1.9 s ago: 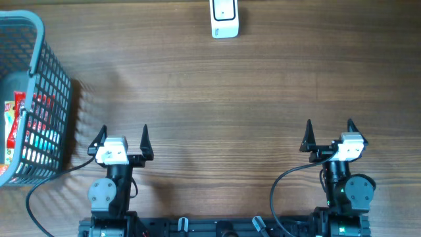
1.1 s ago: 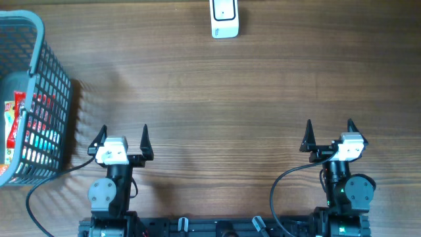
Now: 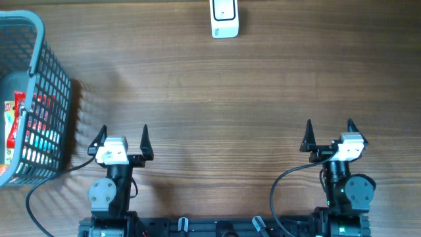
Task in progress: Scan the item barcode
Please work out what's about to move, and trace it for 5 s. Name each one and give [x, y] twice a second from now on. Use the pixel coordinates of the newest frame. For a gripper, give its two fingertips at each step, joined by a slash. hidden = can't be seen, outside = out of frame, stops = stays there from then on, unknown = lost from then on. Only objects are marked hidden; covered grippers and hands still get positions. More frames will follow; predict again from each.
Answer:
small teal packet: [43, 140] [43, 140] [43, 140] [43, 140] [43, 140] [43, 140] [43, 140] [43, 140] [43, 140] [41, 152] [39, 157]
robot's left gripper: [107, 127]/[143, 126] [107, 127]/[143, 126] [107, 127]/[143, 126] [128, 123]/[161, 130] [140, 116]/[172, 144] outside outside [11, 130]/[35, 106] [22, 122]/[35, 110] [26, 111]/[26, 111] outside

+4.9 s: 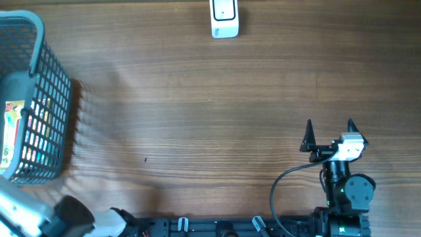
red snack bag: hidden [184, 63] [216, 96] [229, 109] stops
small teal packet: [39, 157] hidden hidden [39, 157] hidden hidden [39, 157] hidden hidden [47, 137] [47, 137]
pale yellow bag with blue edges: [27, 132] [27, 132] [27, 132] [27, 132] [27, 132] [27, 132] [30, 132] [32, 131] [32, 131] [8, 109] [14, 105]
robot's left gripper: outside [177, 60]/[177, 60] [196, 92]/[222, 86] outside outside/[17, 120] [12, 137]/[32, 121] [3, 118]/[3, 118] [5, 137]/[28, 111] [27, 127]/[32, 121] outside outside

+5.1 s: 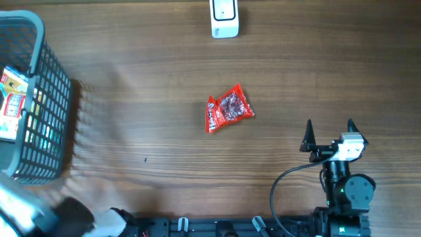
small teal packet: [47, 137] [47, 137] [48, 138] hidden [167, 57] [175, 90] [180, 113] stops
robot's left gripper: outside [23, 137]/[45, 112] [42, 146]/[56, 127] [28, 120]/[29, 119] [54, 12]/[54, 11] [191, 97]/[220, 94] outside outside outside/[2, 154] [11, 178]/[14, 158] [15, 179]/[19, 157]

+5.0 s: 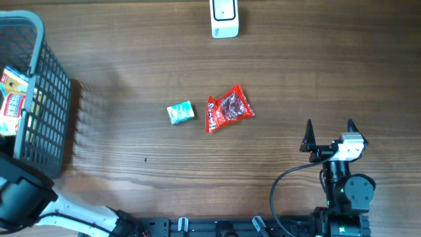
small orange packet: hidden hidden [169, 64] [199, 99] stops
pale yellow bag with blue edges: [17, 105] [17, 105] [17, 105] [17, 105] [17, 105] [17, 105] [14, 98] [15, 102] [20, 112] [24, 121] [25, 121]
robot's left gripper: [15, 179]/[19, 157] outside [165, 66]/[165, 66] [177, 94]/[196, 88] outside outside/[10, 113] [20, 138]/[27, 109] [19, 119]/[19, 119] outside outside outside

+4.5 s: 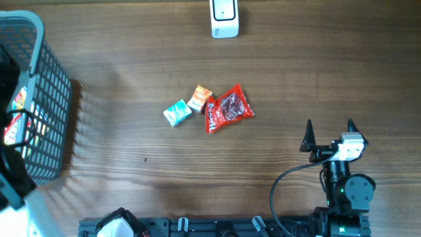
pale yellow bag with blue edges: [24, 121] [25, 121] [23, 122] [12, 107] [58, 78] [170, 113] [207, 157] [207, 157] [207, 157] [207, 157] [218, 147]
robot's left gripper: outside outside [17, 130]/[25, 102] [25, 116]/[25, 116] [29, 47]/[29, 47] [191, 107]/[219, 96] [58, 98]/[94, 70] [26, 187]/[61, 149] stops
robot's right gripper: [310, 120]/[347, 120] [310, 120]/[347, 120] [310, 120]/[347, 120] [310, 120]/[347, 120] [310, 120]/[347, 120] [310, 120]/[347, 120] [310, 120]/[347, 120] [311, 119]/[349, 119] [316, 132]/[320, 115] [212, 142]/[235, 132] [214, 159]/[236, 155]

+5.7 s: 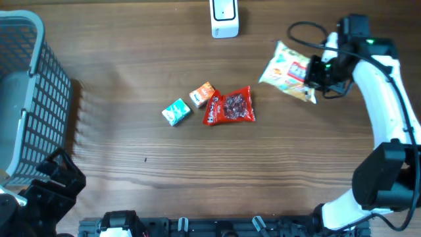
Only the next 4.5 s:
pale yellow bag with blue edges: [291, 72] [299, 89] [302, 95] [306, 101] [289, 104] [276, 105] [277, 106] [278, 112] [280, 125] [282, 133]
robot's right gripper: [305, 83]/[306, 84] [310, 63]/[315, 64] [285, 86]/[285, 86] [318, 92]/[318, 92] [263, 114]/[263, 114] [291, 73]/[291, 73] [277, 89]/[277, 90] [263, 121]/[265, 123] [272, 138]/[277, 141] [307, 137]/[313, 140]

